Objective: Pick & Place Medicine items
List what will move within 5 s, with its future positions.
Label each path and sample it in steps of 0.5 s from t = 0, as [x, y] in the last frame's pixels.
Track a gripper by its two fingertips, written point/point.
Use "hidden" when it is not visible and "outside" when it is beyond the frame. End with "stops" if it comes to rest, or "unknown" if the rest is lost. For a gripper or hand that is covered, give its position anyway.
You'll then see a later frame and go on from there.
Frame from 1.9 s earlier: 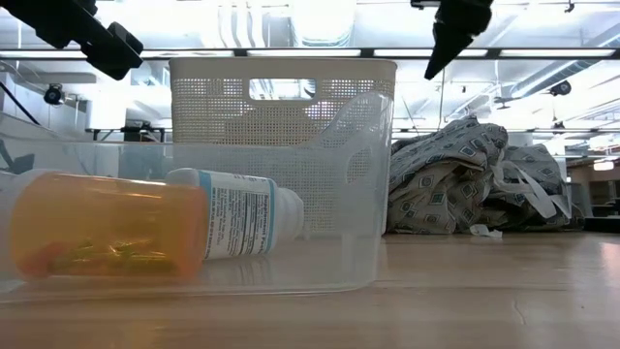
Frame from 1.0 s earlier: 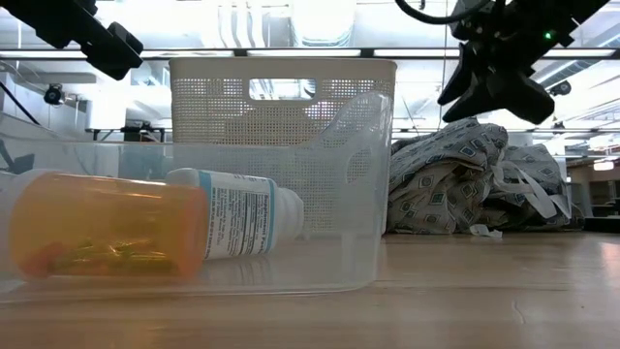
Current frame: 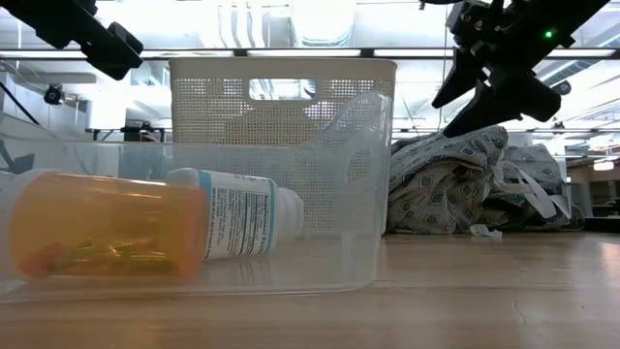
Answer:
grey patterned hospital gown: [475, 181] [475, 182] [475, 184] [475, 188] [478, 191] [479, 193] [479, 193] [479, 193] [479, 193] [475, 179] [469, 160]
robot's right gripper: [444, 134]/[433, 106] [451, 158]/[436, 125] [456, 188]/[443, 153] [460, 207]/[449, 181] [471, 222]/[465, 204] [485, 238]/[479, 221] [480, 236]/[477, 221] [479, 230]/[478, 224] [479, 226]/[479, 225] [464, 203]/[464, 202] [451, 128]/[452, 128]

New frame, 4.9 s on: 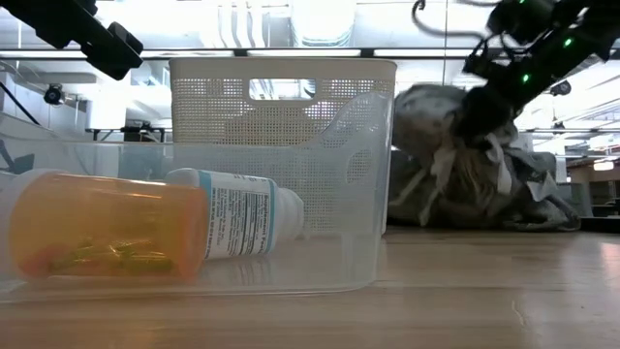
grey patterned hospital gown: [471, 166] [463, 137] [469, 113] [457, 97] [426, 83] [393, 79] [360, 82] [346, 103] [346, 130] [348, 146] [349, 151]
robot's right gripper: [452, 143]/[453, 143] [446, 71]/[447, 71] [448, 6]/[449, 6] outside outside outside outside [307, 34]/[307, 34] [312, 122]/[313, 122] [320, 164]/[321, 164] [320, 164]/[321, 164]

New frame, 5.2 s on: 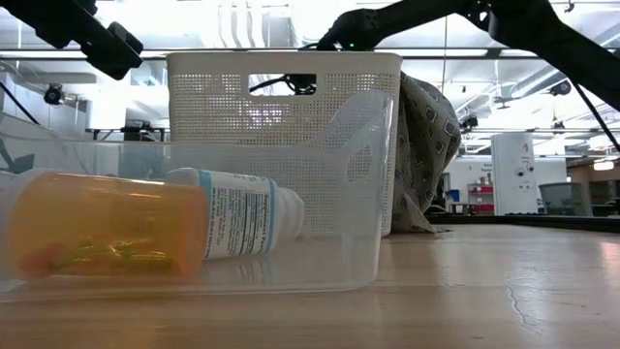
robot's right gripper: [317, 163]/[319, 164] [311, 161]/[318, 165] [307, 157]/[317, 163] [299, 115]/[309, 125] [303, 53]/[311, 68] outside/[335, 12] outside/[350, 4] outside/[388, 18] [441, 44]/[433, 64] [473, 116]/[464, 132] [465, 144]/[463, 158]

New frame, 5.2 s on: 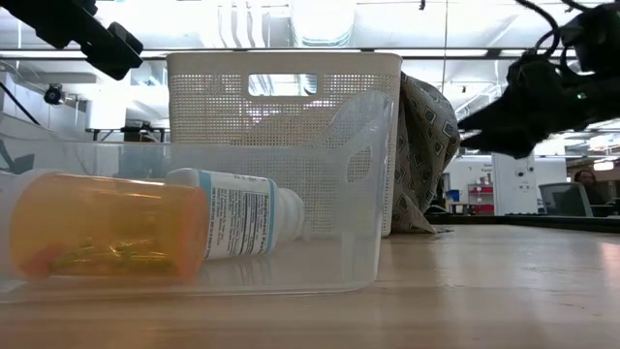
grey patterned hospital gown: [349, 151] [347, 151] [345, 151] [343, 151] [342, 151] [341, 151] [342, 150] [345, 135] [329, 126] [313, 116] [299, 130]
robot's right gripper: [456, 131]/[457, 147] [449, 141]/[447, 157] [415, 154]/[416, 163] [391, 167]/[401, 168] [385, 185]/[396, 180] [386, 183]/[391, 180] [390, 174]/[390, 174] [395, 96]/[395, 96] [371, 18]/[371, 18] [308, 6]/[308, 6] [277, 44]/[277, 44]

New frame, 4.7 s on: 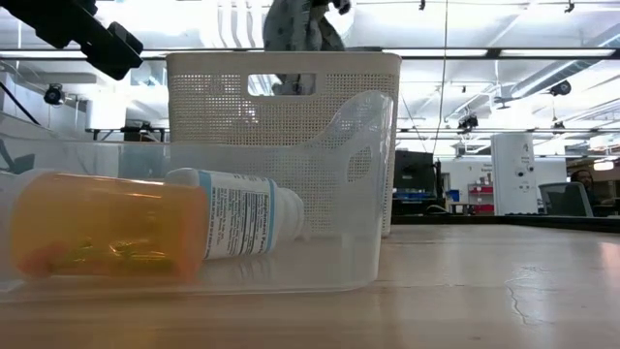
grey patterned hospital gown: [303, 116] [297, 139] [294, 153] [293, 159] stops
robot's right gripper: [289, 7]/[289, 7] [278, 72]/[278, 72] [273, 125]/[273, 125] [279, 150]/[279, 150] [280, 150]/[280, 150] [278, 145]/[280, 148] [273, 139]/[283, 151] [284, 134]/[292, 145] [296, 73]/[302, 86] [297, 57]/[301, 70] [312, 23]/[314, 40]

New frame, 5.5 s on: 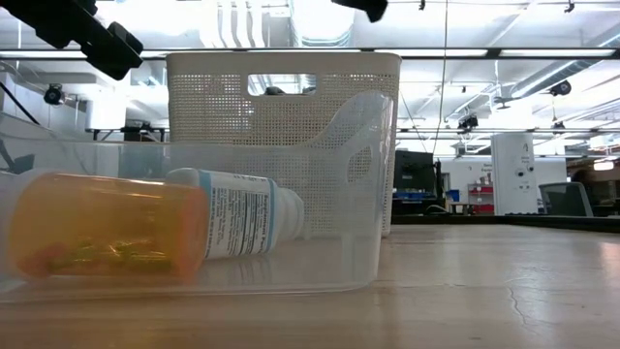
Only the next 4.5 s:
robot's left gripper: [138, 64]/[108, 43] [138, 64]/[108, 43] [138, 64]/[108, 43] [138, 64]/[108, 43] [138, 64]/[108, 43] [138, 64]/[108, 43] [138, 64]/[108, 43] [138, 64]/[108, 43] [139, 62]/[110, 39] outside
robot's right gripper: outside outside outside [489, 12]/[478, 30] [491, 36]/[478, 54] [484, 47]/[473, 62] [481, 67]/[470, 81] [480, 79]/[469, 89] [480, 73]/[470, 80] [480, 73]/[470, 79]

